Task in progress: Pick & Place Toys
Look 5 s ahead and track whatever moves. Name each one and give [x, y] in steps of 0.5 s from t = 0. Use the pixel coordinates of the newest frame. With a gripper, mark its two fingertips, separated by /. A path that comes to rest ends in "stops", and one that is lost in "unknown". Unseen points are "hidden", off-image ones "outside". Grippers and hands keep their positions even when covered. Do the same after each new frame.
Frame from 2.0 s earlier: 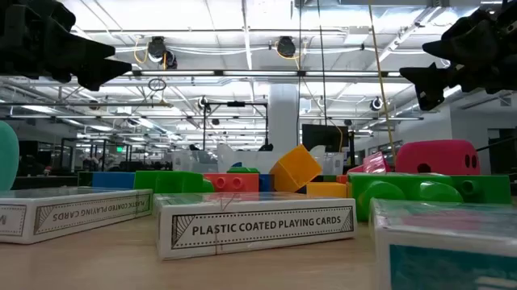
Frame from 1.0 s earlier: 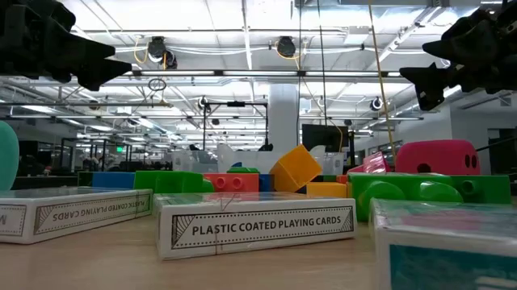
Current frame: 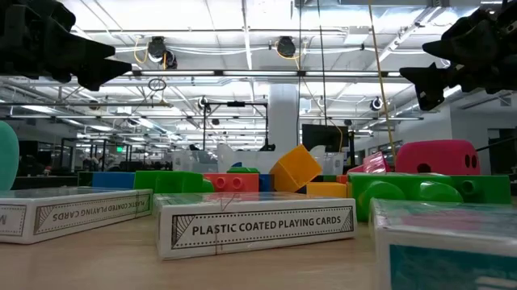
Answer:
robot's left gripper: [132, 66]/[115, 51] [132, 66]/[115, 51] [132, 66]/[115, 51] [132, 66]/[115, 51] [132, 66]/[115, 51] [132, 66]/[115, 51] [131, 56]/[113, 30] [128, 36]/outside [152, 38]/[155, 16] [91, 42]/[118, 25] [82, 85]/[148, 34]

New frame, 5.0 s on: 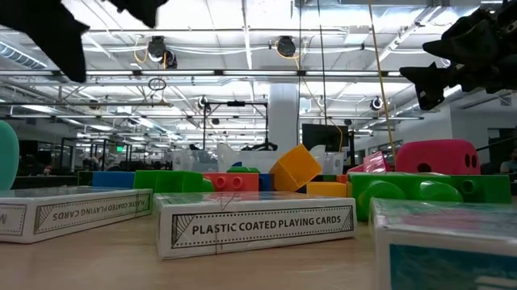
white playing card box: [61, 213] [65, 213] [65, 214] [58, 204] [32, 166] [59, 152] [157, 73] [241, 54] [228, 99] [217, 122] [217, 139]
yellow block: [295, 169] [295, 169] [295, 169] [295, 169] [295, 169] [294, 170] [288, 175] [285, 177] stops
robot's left gripper: [82, 85]/[148, 34] [67, 196]/[166, 157] [54, 147]/[150, 132] [12, 197]/[115, 197] [8, 231]/[111, 239] [17, 238]/[42, 240] [162, 55]/[172, 49] [250, 82]/[254, 80] [214, 113]/[216, 112] [204, 138]/[205, 138] [204, 153]/[203, 153]

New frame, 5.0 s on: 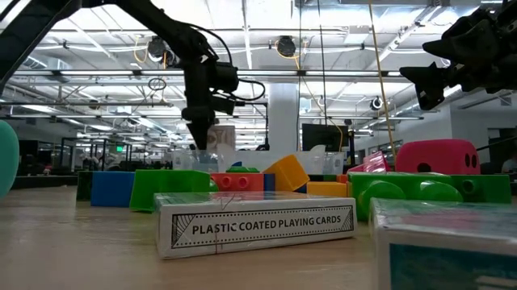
white playing card box: [217, 139] [217, 143] [210, 164] [210, 164] [210, 164] [210, 164] [210, 164] [210, 164] [210, 164] [210, 164] hidden
black and white playing card box: [254, 223] [254, 223] [254, 223] [254, 223] [254, 223] [254, 223] [254, 223] [254, 223] [254, 223] [252, 222] [237, 217]
robot's left gripper: [204, 153]/[203, 153] [204, 157]/[203, 157] [204, 159]/[201, 161] [207, 144]/[203, 152] [232, 94]/[236, 86] [244, 39]/[245, 20] [273, 55]/[262, 10] [251, 68]/[252, 35] [220, 113]/[231, 93] [259, 169]/[276, 156] [219, 195]/[233, 212]

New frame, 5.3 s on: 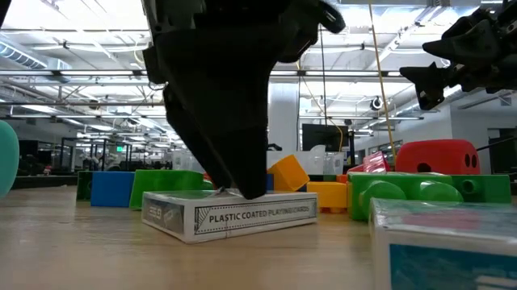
black and white playing card box: [229, 213] [195, 208] [187, 207] [187, 207] [188, 207] [191, 207] [220, 142] [236, 40] [239, 41] [239, 99] [213, 123]
small green block: [170, 191] [145, 190] [132, 191] stops
small blue block: [113, 188] [106, 187] [100, 187] stops
orange block: [228, 191] [195, 190] [182, 189] stops
robot's left gripper: [202, 197]/[218, 208] [174, 188]/[206, 191] [154, 171]/[193, 173] [161, 191]/[211, 197] [171, 199]/[219, 207] [171, 228]/[209, 242] [208, 169]/[239, 167] [242, 35]/[268, 6] [239, 56]/[258, 49] [236, 106]/[251, 98] [198, 124]/[210, 124]

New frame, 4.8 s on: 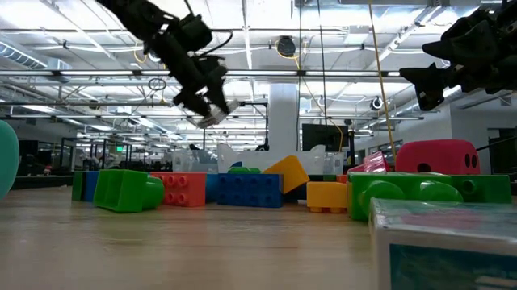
black and white playing card box: [219, 114] [203, 137] [203, 157] [204, 166] stops
robot's left gripper: [214, 119]/[228, 113] [194, 139]/[205, 141] [203, 153]/[206, 158] [206, 158]/[204, 170] [215, 138]/[213, 152] [225, 58]/[230, 44] [202, 35]/[201, 11] [164, 36]/[157, 3] [142, 28]/outside [122, 46]/[107, 16] [120, 60]/[109, 35]
robot's right gripper: [420, 61]/[402, 79] [421, 61]/[402, 79] [421, 61]/[402, 79] [420, 61]/[402, 79] [420, 61]/[402, 79] [420, 61]/[402, 79] [420, 61]/[402, 79] [420, 54]/[402, 74] [424, 35]/[405, 60] [420, 23]/[401, 49] outside/[387, 23]

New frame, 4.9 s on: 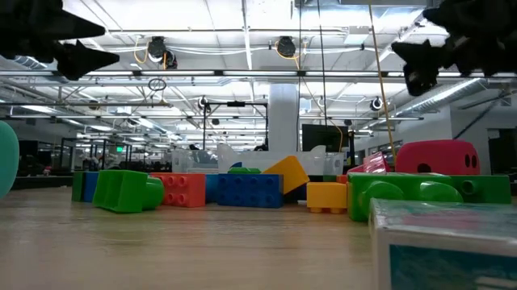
teal and white playing card box: [460, 251] [460, 251] [440, 250] [323, 227] [250, 211] [249, 208] [247, 205] [247, 205] [247, 205] [289, 209] [311, 216]
yellow block: [285, 177] [285, 177] [285, 177] [285, 177] [287, 179] [290, 183] [293, 187] stops
yellow studded block: [327, 197] [327, 197] [327, 197] [326, 197] [329, 197] [335, 196] [341, 194] stops
large green two-stud block: [406, 198] [406, 198] [406, 198] [399, 199] [402, 200] [415, 202] [428, 203] [475, 210] stops
red playing card box: [375, 171] [375, 171] [375, 171] [376, 171] [388, 173] [406, 175] [424, 177] [434, 181] stops
robot's left gripper: [120, 56]/[105, 30] [120, 62]/[111, 42] stops
robot's right gripper: [419, 11]/[393, 38] outside/[369, 12] outside/[449, 150] [295, 158]/[293, 156] [321, 174]/[282, 166] [316, 154]/[286, 147] [339, 190]/[314, 190] [314, 140]/[283, 137] [294, 177]/[273, 172] [362, 196]/[344, 196] [361, 155]/[303, 153]

